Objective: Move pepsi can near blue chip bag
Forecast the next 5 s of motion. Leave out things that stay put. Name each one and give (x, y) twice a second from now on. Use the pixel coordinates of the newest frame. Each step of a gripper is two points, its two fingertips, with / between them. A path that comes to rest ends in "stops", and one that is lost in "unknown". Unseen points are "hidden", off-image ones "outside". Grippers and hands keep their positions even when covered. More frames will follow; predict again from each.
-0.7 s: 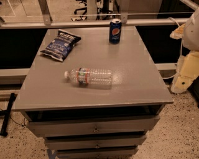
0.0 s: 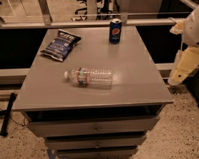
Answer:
robot gripper: (171, 82)/(171, 31) (162, 73)/(167, 27) (154, 63)/(163, 24) (145, 57)/(158, 22) (133, 53)/(149, 22) (123, 48)/(142, 20) (116, 43)/(137, 18) (111, 39)/(131, 19) (108, 37)/(124, 23) (109, 35)/(117, 27) (110, 35)/(116, 28)

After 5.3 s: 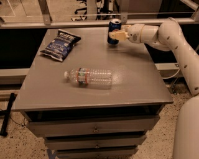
blue Pepsi can: (114, 32) (104, 31) (95, 31) (86, 35) (79, 39) (75, 41) (74, 42) (73, 43) (74, 44) stops
robot gripper: (109, 35)/(116, 28) (100, 35)/(106, 27) (91, 34)/(97, 25) (82, 40)/(87, 30) (75, 44)/(80, 33) (72, 46)/(76, 35) (69, 46)/(74, 35) (68, 47)/(72, 36) (67, 53)/(78, 31) (80, 55)/(92, 31) (93, 57)/(106, 30)

